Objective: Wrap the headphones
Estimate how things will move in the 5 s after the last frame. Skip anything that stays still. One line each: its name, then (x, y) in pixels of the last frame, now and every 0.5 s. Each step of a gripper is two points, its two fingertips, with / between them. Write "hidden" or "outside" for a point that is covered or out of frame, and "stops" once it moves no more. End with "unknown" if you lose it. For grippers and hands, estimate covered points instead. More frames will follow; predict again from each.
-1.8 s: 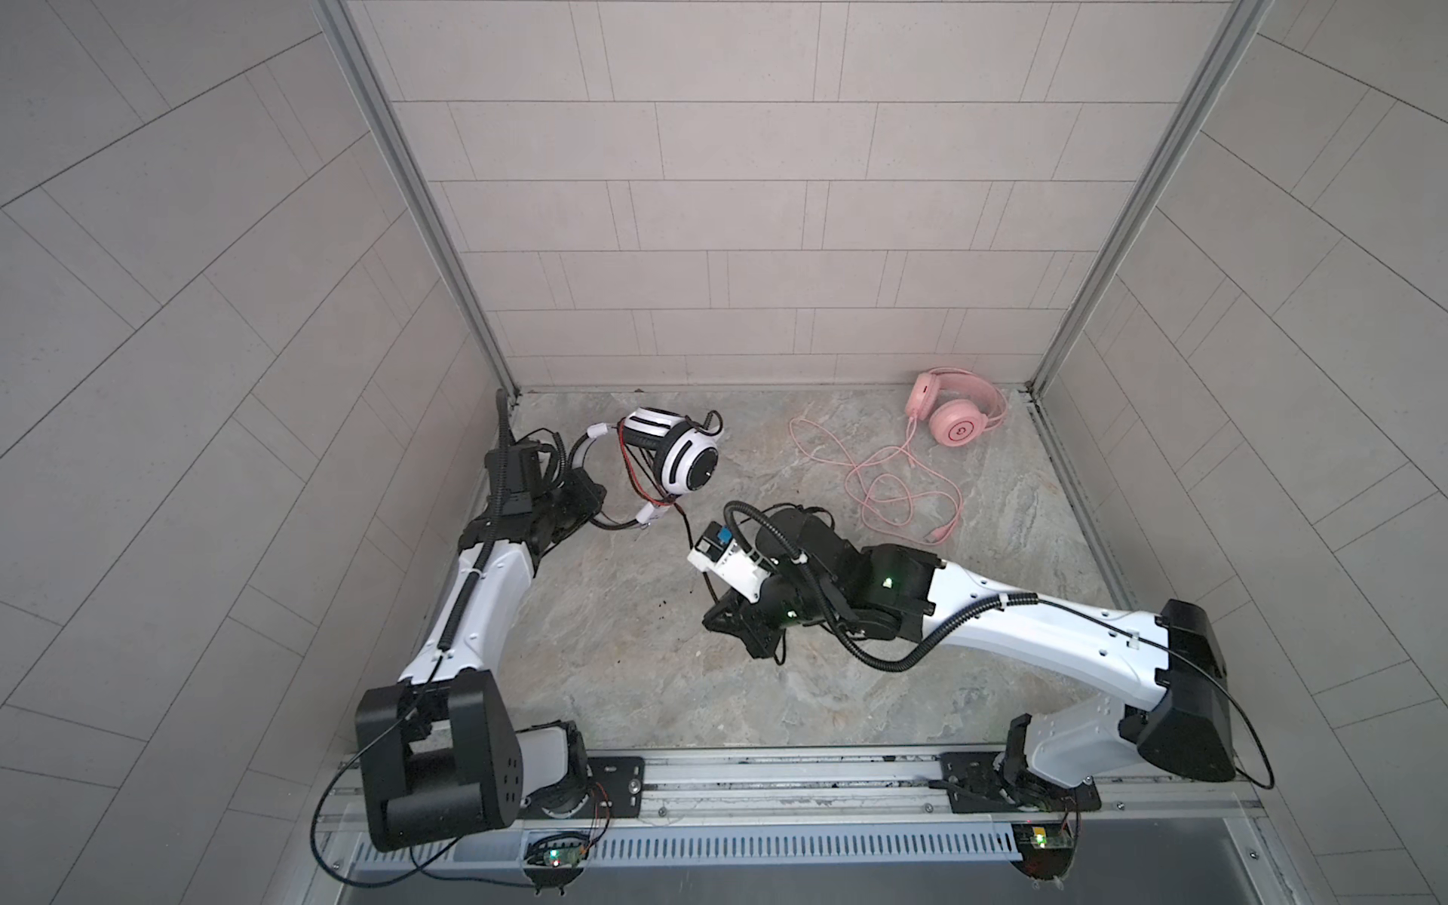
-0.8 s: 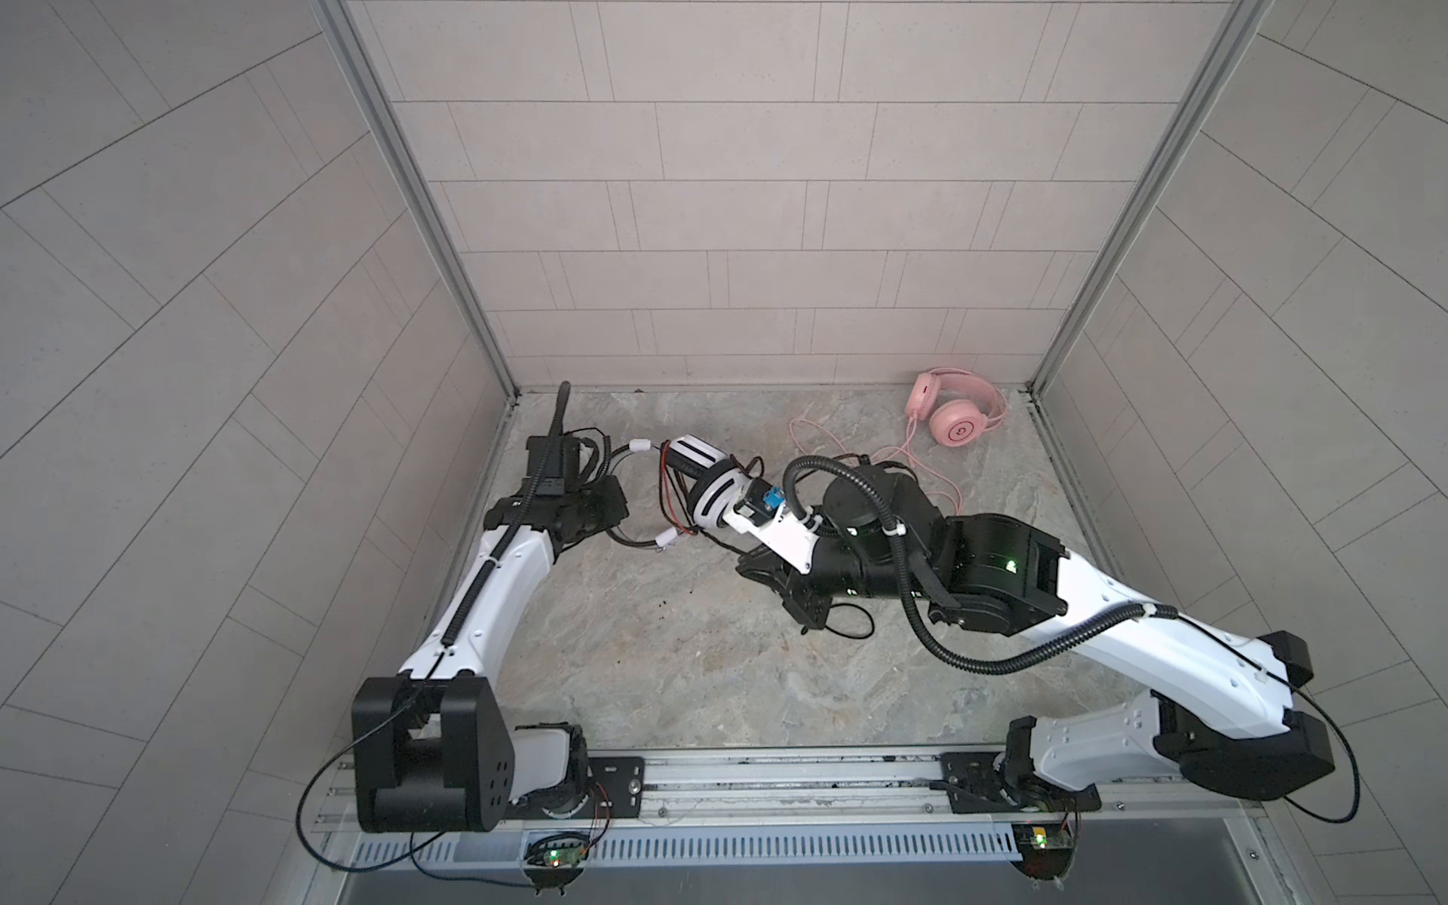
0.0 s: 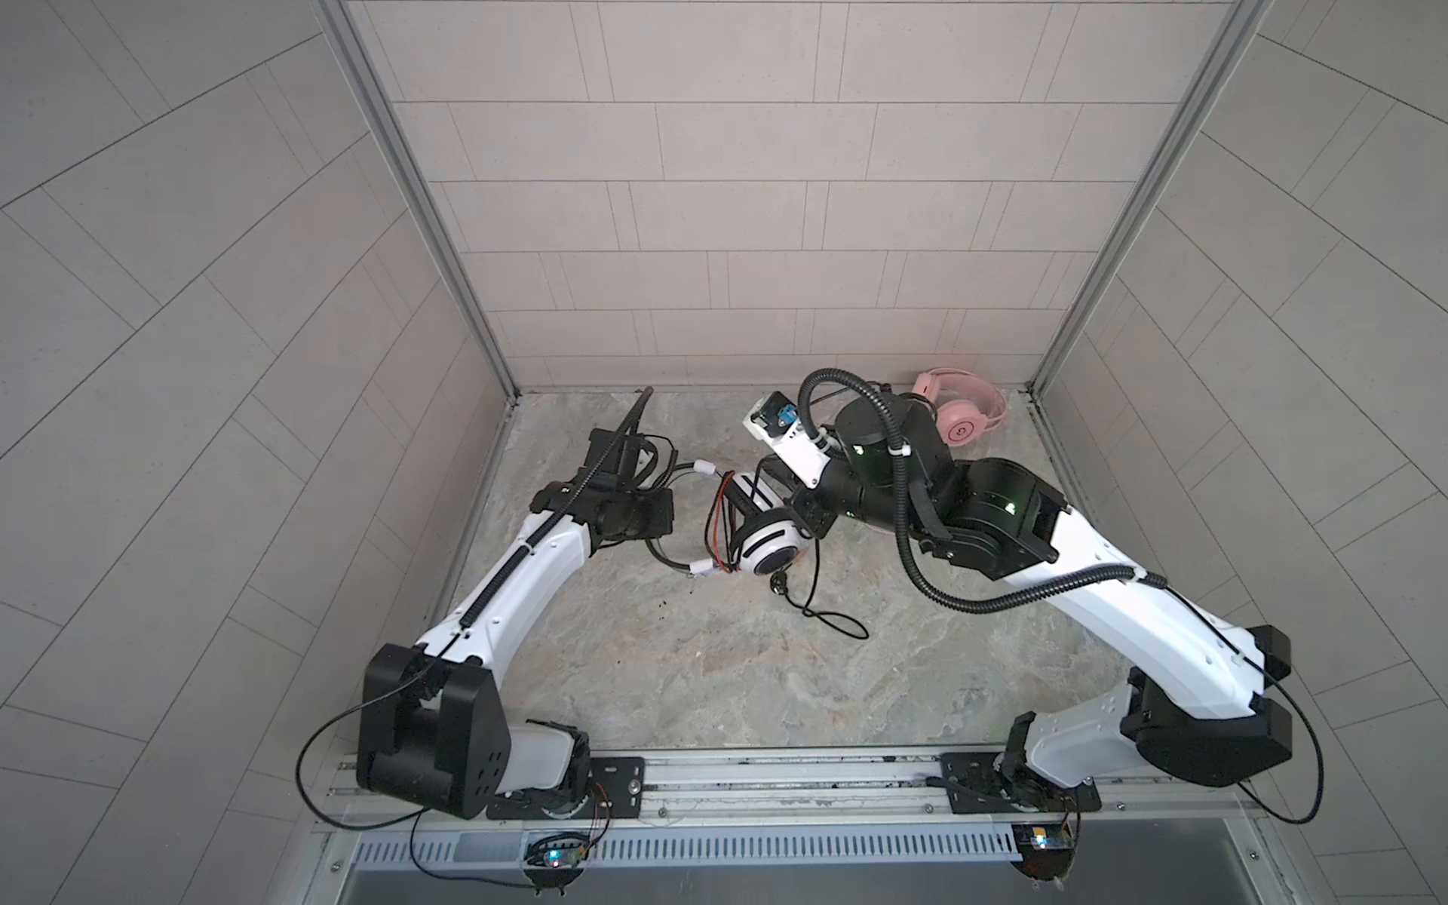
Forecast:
black and white headphones: (740, 520) (767, 545) (763, 545) (751, 527) (723, 497) (716, 489) (715, 486) (718, 487) (746, 506) (762, 507) (764, 488)
left gripper: (670, 511)/(665, 525) (704, 523)/(699, 536) (701, 514)/(697, 527) (688, 500)/(685, 514) (661, 487)/(659, 500) (655, 483)/(653, 497) (654, 482)/(652, 495) (659, 484)/(657, 498) (697, 501)/(695, 513) (716, 494)/(714, 505) (721, 476)/(718, 487)
right gripper: (781, 498)/(785, 505) (781, 443)/(785, 450) (783, 477)/(787, 484) (794, 466)/(803, 482) (815, 540)/(835, 561) (799, 575)/(817, 598) (783, 588)/(795, 610) (814, 534)/(819, 541) (834, 470)/(839, 477) (838, 487)/(843, 494) (832, 521)/(836, 528)

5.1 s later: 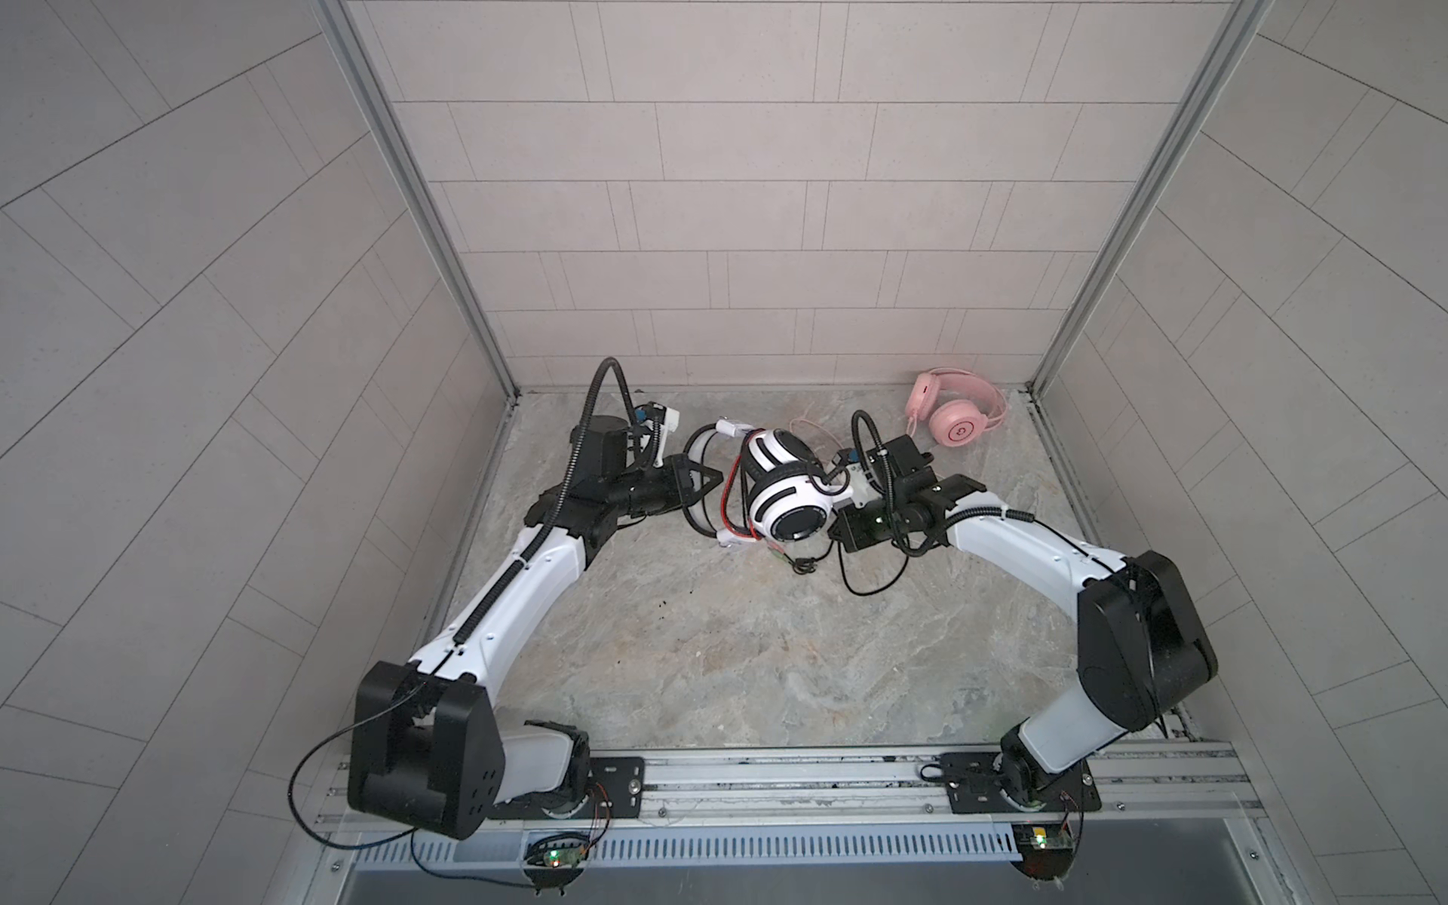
black and white headphones: (765, 484) (751, 423) (730, 381) (667, 327) (644, 334) (672, 395) (704, 446) (751, 514) (767, 572) (780, 582) (788, 575)
left gripper: (722, 473)/(720, 484) (704, 416)/(704, 428) (679, 383)/(679, 397) (624, 355)/(622, 369) (592, 366)/(589, 379) (616, 400)/(610, 413) (654, 428)/(647, 439) (704, 477)/(695, 486) (715, 525)/(706, 536) (728, 527)/(719, 538) (742, 520)/(733, 531)
right gripper: (828, 527)/(833, 534) (792, 534)/(796, 541) (761, 526)/(765, 533) (764, 564)/(768, 571) (789, 612)/(795, 619) (822, 585)/(827, 591) (826, 507)/(830, 514) (855, 455)/(860, 462) (885, 412)/(889, 419) (877, 433)/(882, 439) (861, 469)/(866, 476)

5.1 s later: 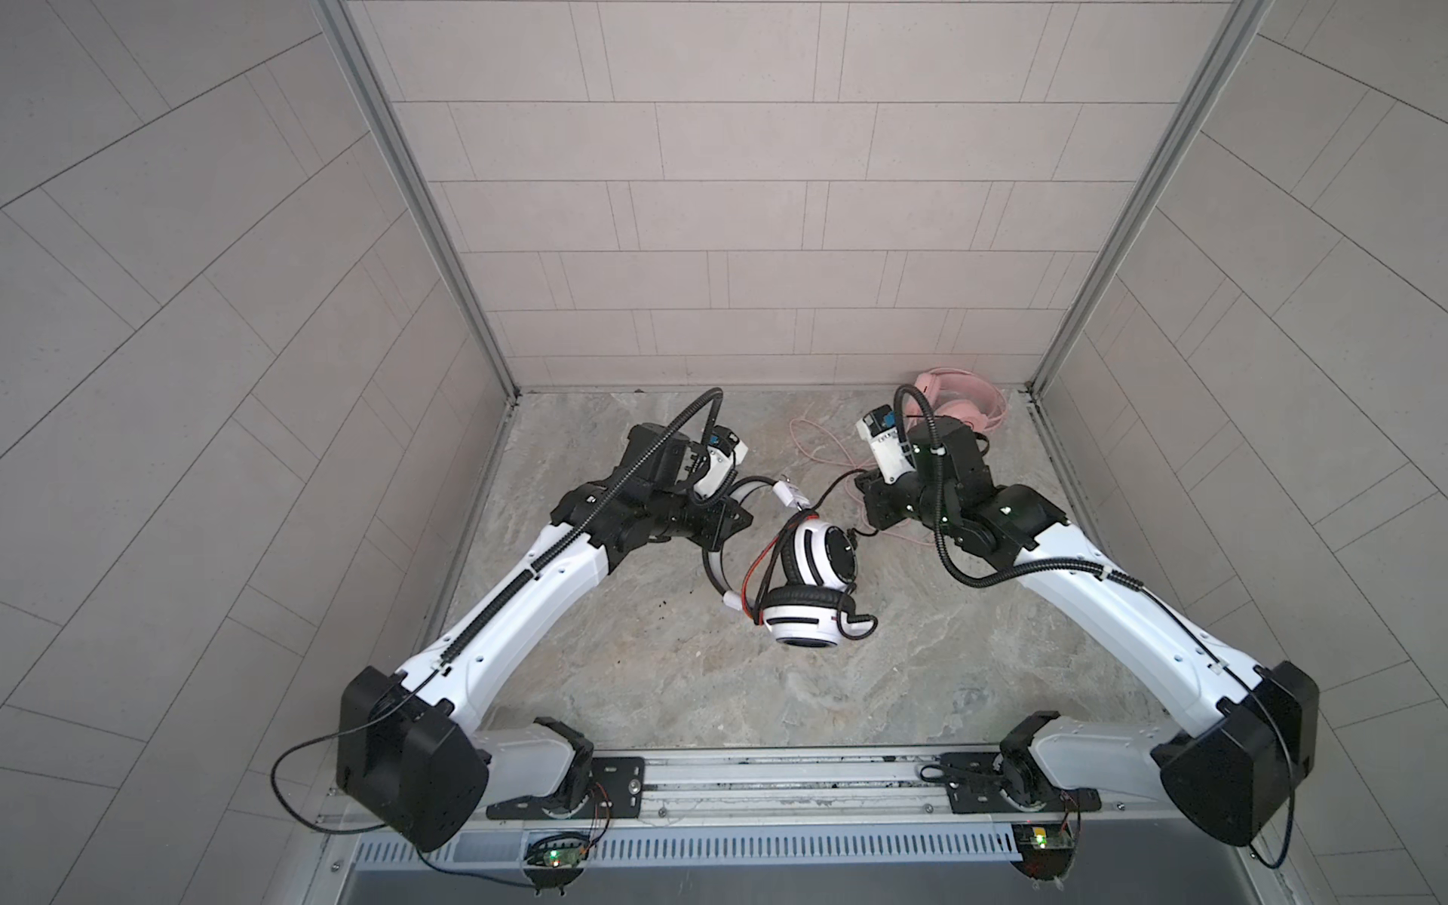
black and white headphones: (790, 572) (778, 529) (782, 499) (783, 464) (772, 440) (758, 418) (734, 396) (672, 373) (693, 416) (741, 481) (800, 562)
left gripper: (744, 518)/(735, 529) (728, 489)/(726, 502) (736, 468)/(734, 480) (732, 442)/(732, 453) (720, 427)/(720, 438) (707, 415)/(707, 426) (683, 405)/(682, 417) (613, 405)/(609, 419) (630, 433)/(624, 445) (679, 473)/(671, 484) (748, 518)/(739, 529)
right gripper: (858, 477)/(862, 484) (830, 516)/(835, 523) (825, 538)/(829, 545) (787, 550)/(795, 561) (778, 556)/(786, 566) (778, 561)/(784, 570) (780, 571)/(785, 578) (790, 600)/(794, 606) (812, 560)/(817, 568) (833, 517)/(838, 525) (858, 487)/(863, 494)

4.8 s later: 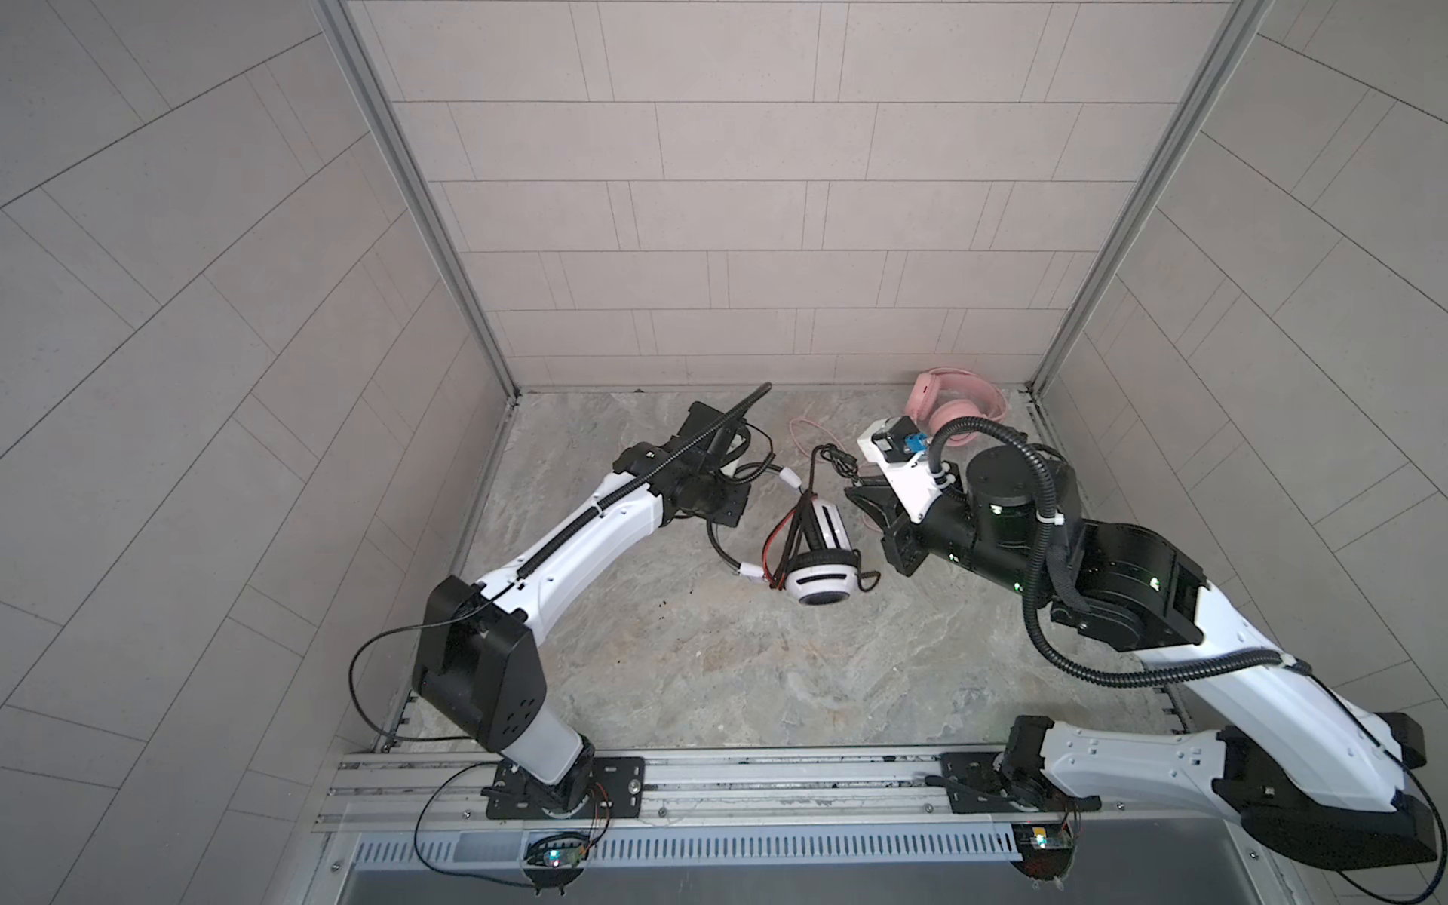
black and white headphones: (794, 541) (810, 595) (797, 534) (749, 504) (687, 486) (650, 478) (639, 483) stops
left gripper: (738, 507)/(728, 518) (765, 534)/(756, 545) (743, 509)/(738, 522) (704, 502)/(698, 512) (658, 502)/(650, 508) (621, 507)/(610, 516) (615, 515)/(576, 555) (621, 492)/(576, 502) (645, 473)/(616, 448) (665, 473)/(645, 443) (663, 473)/(645, 443)
right gripper: (844, 489)/(848, 495) (880, 484)/(885, 491) (860, 540)/(865, 548) (799, 532)/(803, 540) (721, 502)/(726, 509) (677, 494)/(682, 502) (686, 504)/(694, 517) (762, 493)/(776, 513) (885, 453)/(899, 476) (947, 413)/(964, 435) (948, 396)/(970, 426)

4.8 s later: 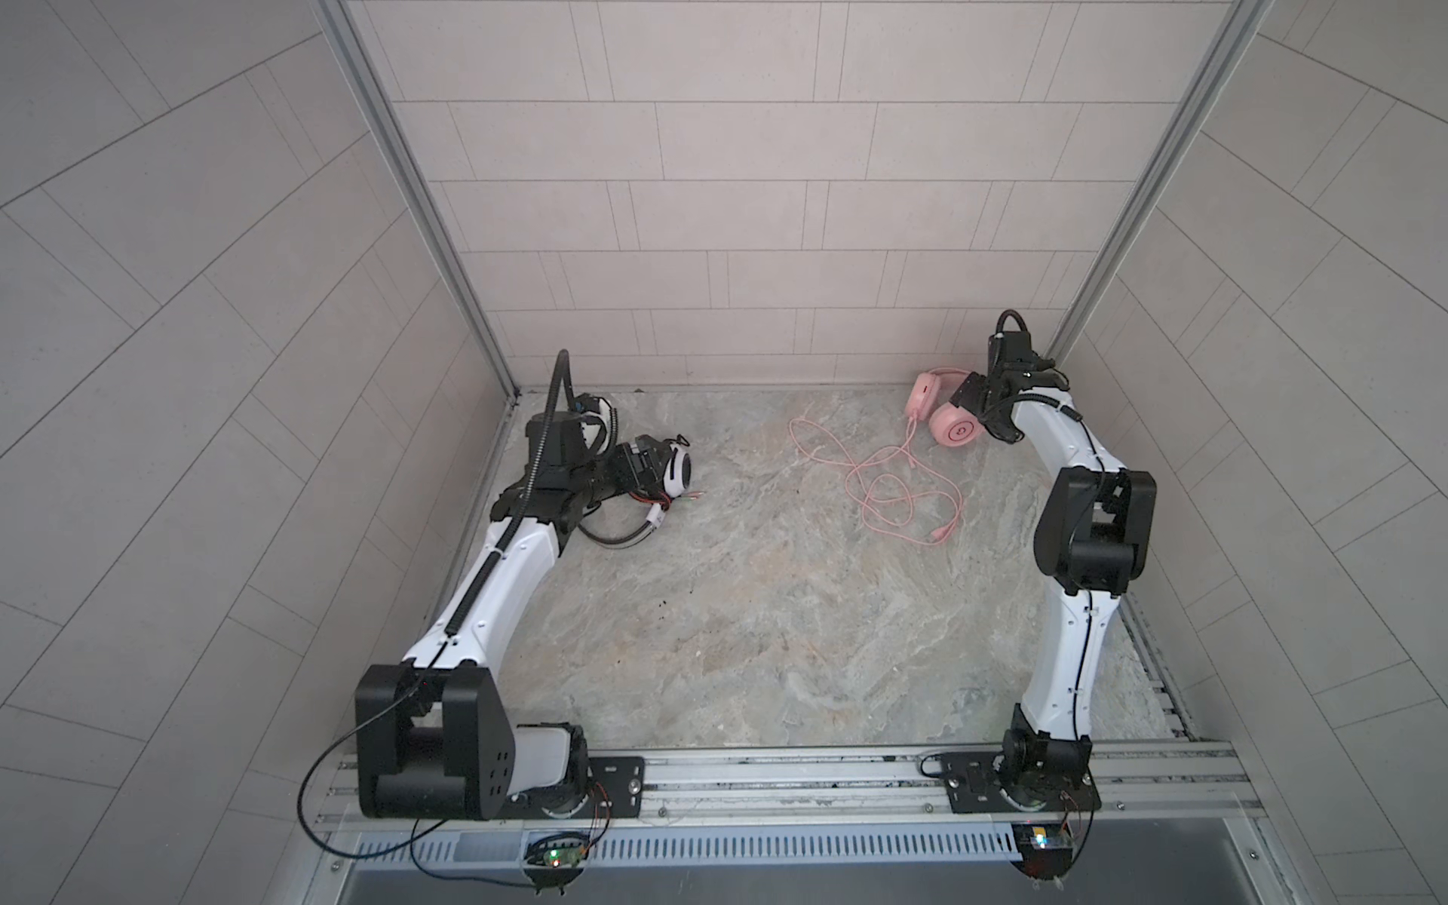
pink headphones: (950, 412) (949, 412) (948, 412) (950, 414) (945, 429) (894, 476) (845, 512) (825, 516) (819, 518) (806, 499) (775, 405)
left gripper: (667, 475)/(649, 443) (658, 471)/(640, 442) (649, 467)/(631, 441) (648, 466)/(630, 441) (658, 466)/(640, 445) (756, 466)/(736, 496) (827, 455)/(798, 488) (801, 469)/(779, 493) (774, 474)/(761, 488) (747, 468)/(739, 479) (714, 390)/(709, 402)
right gripper: (950, 396)/(971, 421) (946, 396)/(969, 432) (942, 396)/(967, 443) (955, 412)/(972, 444) (971, 439)/(981, 460) (933, 480)/(938, 507) (891, 510)/(900, 537) (872, 518)/(883, 543) (857, 512)/(871, 543) (868, 488)/(884, 524) (877, 487)/(896, 520)

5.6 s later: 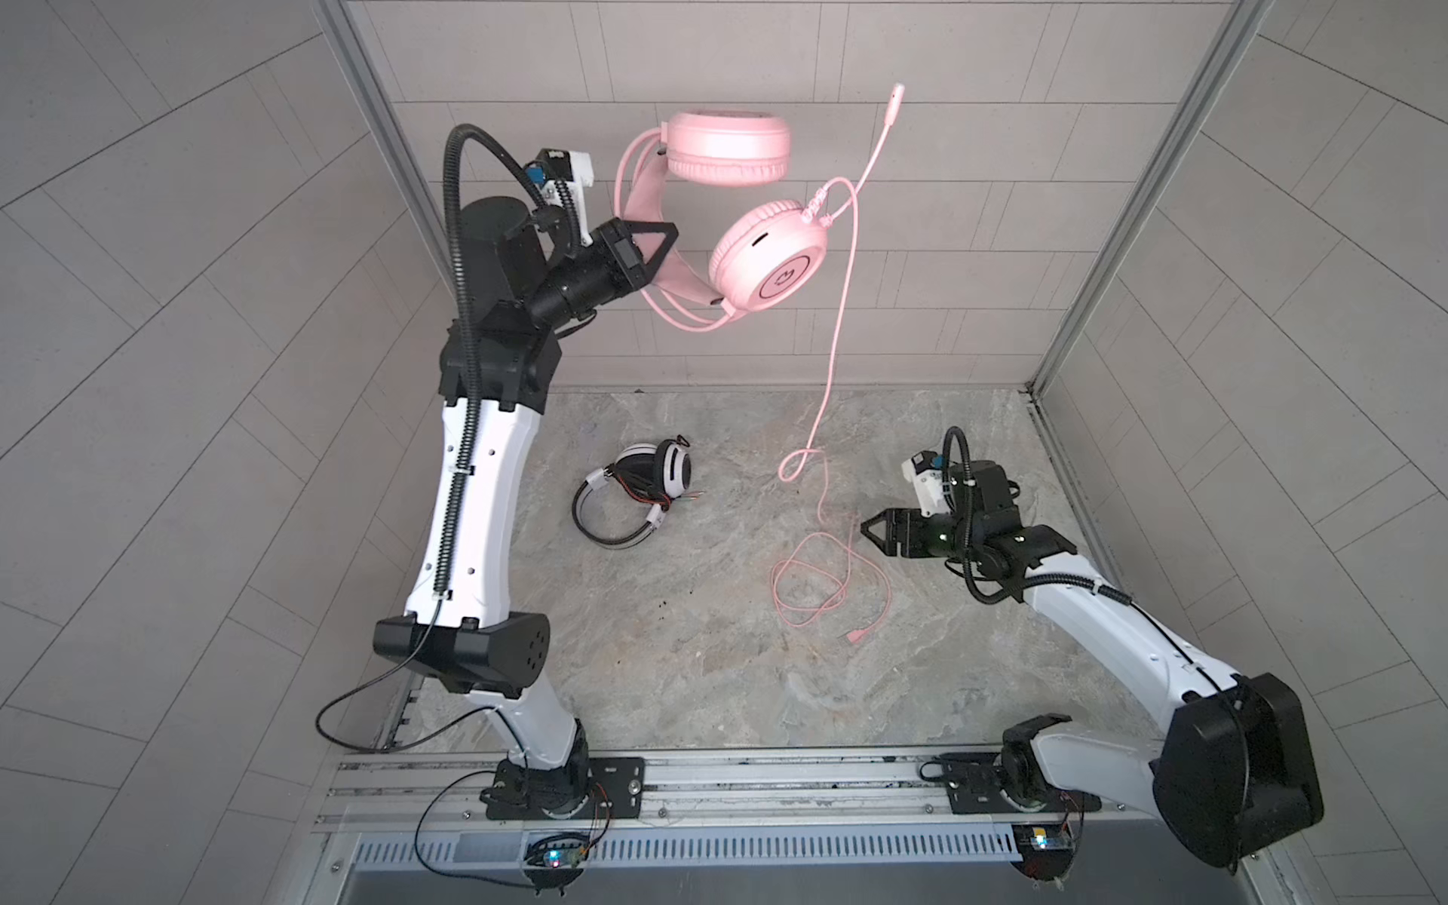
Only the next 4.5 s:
pink headphones: (724, 222) (727, 229) (715, 223) (653, 213) (541, 195) (568, 229) (701, 315) (777, 431) (813, 486) (837, 518)
left gripper: (674, 226)/(672, 238) (679, 249)/(677, 260) (671, 248)/(668, 259) (611, 249)/(609, 261) (503, 252)/(499, 265) (521, 282)/(518, 295) (635, 337)/(633, 351) (713, 423)/(709, 437) (750, 460)/(744, 474) (774, 480)/(767, 493)
right gripper: (860, 525)/(885, 552) (828, 527)/(849, 550) (818, 519)/(829, 533) (864, 501)/(870, 509) (949, 509)/(953, 515) (957, 502)/(962, 509) (916, 481)/(921, 488) (920, 465)/(925, 472) (906, 445)/(911, 451) (889, 428)/(894, 434)

